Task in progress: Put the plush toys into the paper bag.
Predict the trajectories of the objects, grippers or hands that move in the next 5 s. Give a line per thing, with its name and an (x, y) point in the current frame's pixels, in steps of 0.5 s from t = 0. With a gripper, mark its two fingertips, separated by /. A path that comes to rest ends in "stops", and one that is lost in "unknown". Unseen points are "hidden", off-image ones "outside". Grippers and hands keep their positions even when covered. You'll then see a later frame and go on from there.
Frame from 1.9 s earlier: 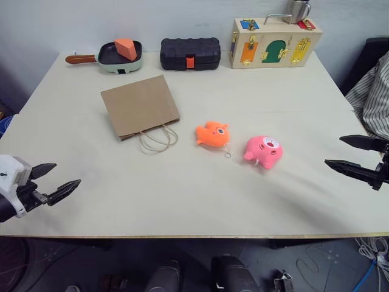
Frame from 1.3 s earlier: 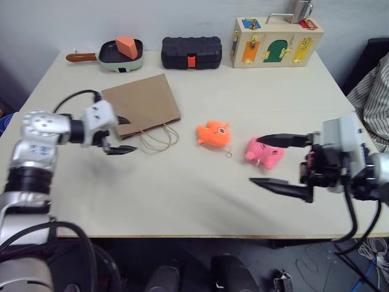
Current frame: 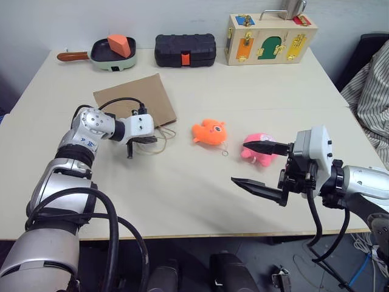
brown paper bag: (136, 107) (138, 128) (161, 147) (168, 154) (159, 152) (156, 156) (149, 161) (150, 159) (152, 160) (150, 159) (149, 157)
orange plush toy: (210, 132) (212, 133) (213, 133) (212, 133) (207, 133) (202, 134) (200, 135) (202, 135) (204, 134) stops
pink plush toy: (260, 149) (262, 149) (263, 150) (260, 149) (255, 147) (248, 146) (246, 145) (247, 146) (248, 147) (250, 147) (252, 148)
left gripper: (156, 134)/(157, 140) (154, 153)/(156, 156) (193, 157)/(194, 159) (209, 155)/(209, 157) (209, 142)/(209, 144) (209, 140)/(210, 143) (208, 132)/(209, 135) (194, 118)/(194, 121) (187, 128)/(187, 130) (184, 140)/(184, 142) (182, 137)/(182, 139)
right gripper: (243, 144)/(230, 178) (243, 163)/(235, 198) (236, 175)/(229, 198) (199, 169)/(197, 175) (174, 163)/(173, 166) (164, 161)/(163, 171) (158, 166)/(157, 177) (154, 167)/(153, 177) (162, 171)/(161, 175) (186, 154)/(180, 162) (215, 124)/(200, 141)

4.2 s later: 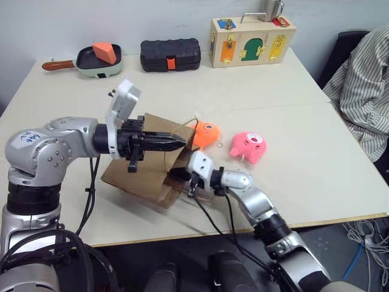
brown paper bag: (150, 160) (149, 158) (149, 156) (147, 156) (146, 156) stops
orange plush toy: (204, 134) (205, 134) (206, 134) (204, 133) (202, 133) (199, 134) (199, 134) (193, 130) (189, 139) (185, 152) (175, 159)
pink plush toy: (249, 147) (251, 147) (252, 148) (249, 146) (247, 146) (245, 145) (244, 145) (236, 145) (241, 145) (248, 145) (252, 145)
left gripper: (185, 141)/(185, 144) (183, 138)/(183, 141) (182, 136)/(182, 139) (182, 136)/(182, 139) (184, 132)/(184, 134) (184, 126)/(184, 128) (183, 132)/(183, 134) (181, 130)/(181, 133) stops
right gripper: (168, 172)/(168, 174) (197, 142)/(188, 153) (214, 124)/(200, 140) (179, 153)/(176, 158) (169, 158)/(168, 160) (179, 156)/(179, 158) (226, 115)/(210, 134) (198, 124)/(189, 138) (196, 136)/(190, 146) (194, 148)/(191, 157) (183, 154)/(181, 161)

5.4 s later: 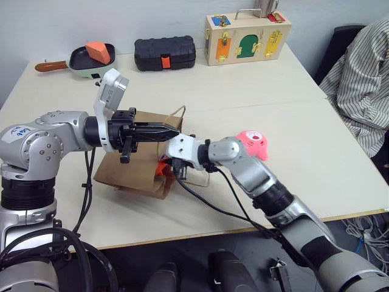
brown paper bag: (142, 155) (131, 153) (141, 156) (144, 155) (144, 155) (143, 155) (139, 160) (136, 170) (131, 169) (134, 175) (138, 176)
orange plush toy: (167, 162) (148, 159) (152, 156) (156, 157) (156, 157) (155, 157) (150, 158) (149, 159) (144, 156) hidden hidden
pink plush toy: (251, 145) (244, 144) (247, 145) (253, 147) (250, 144) (204, 146) (168, 154) (159, 153) (151, 158) (155, 172) (156, 169)
right gripper: (163, 156)/(161, 162) (146, 155)/(144, 163) (191, 125)/(178, 150) (261, 135)/(244, 150) (252, 139)/(243, 146) (211, 142)/(207, 150) (169, 142)/(164, 151) (159, 143)/(156, 151) (155, 148)/(152, 159) (159, 161)/(156, 177) (177, 155)/(174, 179)

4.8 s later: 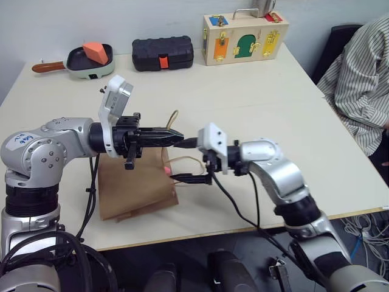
brown paper bag: (136, 176) (140, 174) (152, 166) (167, 156) (187, 145) (195, 144) (206, 143) (208, 143) (207, 140) (205, 137) (204, 135)
orange plush toy: hidden hidden hidden hidden (192, 131) (200, 132) (211, 129) (216, 134) (214, 129) (212, 126) (211, 125)
pink plush toy: (155, 170) (158, 169) (166, 162) (176, 152) (188, 145) (188, 148) (200, 144) (201, 144) (197, 141) (197, 136) (197, 134)
left gripper: (184, 136)/(184, 138) (185, 136)/(185, 139) (188, 129)/(188, 132) (191, 119)/(191, 121) (195, 108)/(195, 110) (190, 107)/(190, 109) (188, 125)/(188, 128) (167, 138)/(171, 158) (187, 157)/(197, 178) (186, 150)/(198, 171) (186, 141)/(201, 159)
right gripper: (173, 145)/(169, 176) (186, 175)/(185, 184) (202, 166)/(201, 167) (219, 136)/(218, 138) (234, 110)/(233, 112) (221, 97)/(220, 99) (229, 129)/(227, 132) (248, 143)/(241, 159) (212, 165)/(211, 167) (193, 162)/(192, 164) (206, 161)/(205, 164)

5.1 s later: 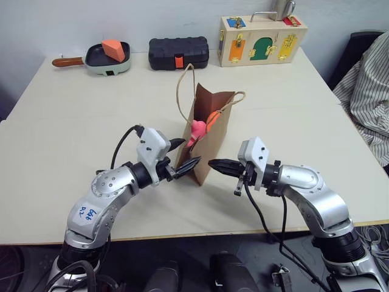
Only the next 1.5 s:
brown paper bag: (204, 135) (210, 135) (213, 165) (208, 159)
pink plush toy: (198, 134) (204, 133) (210, 158) (202, 149)
left gripper: (186, 140)/(201, 158) (189, 146)/(193, 151) (178, 158)/(181, 162) (168, 146)/(171, 150)
right gripper: (208, 161)/(208, 164) (229, 163)/(228, 166) (262, 183)/(263, 222) (296, 165)/(290, 206)

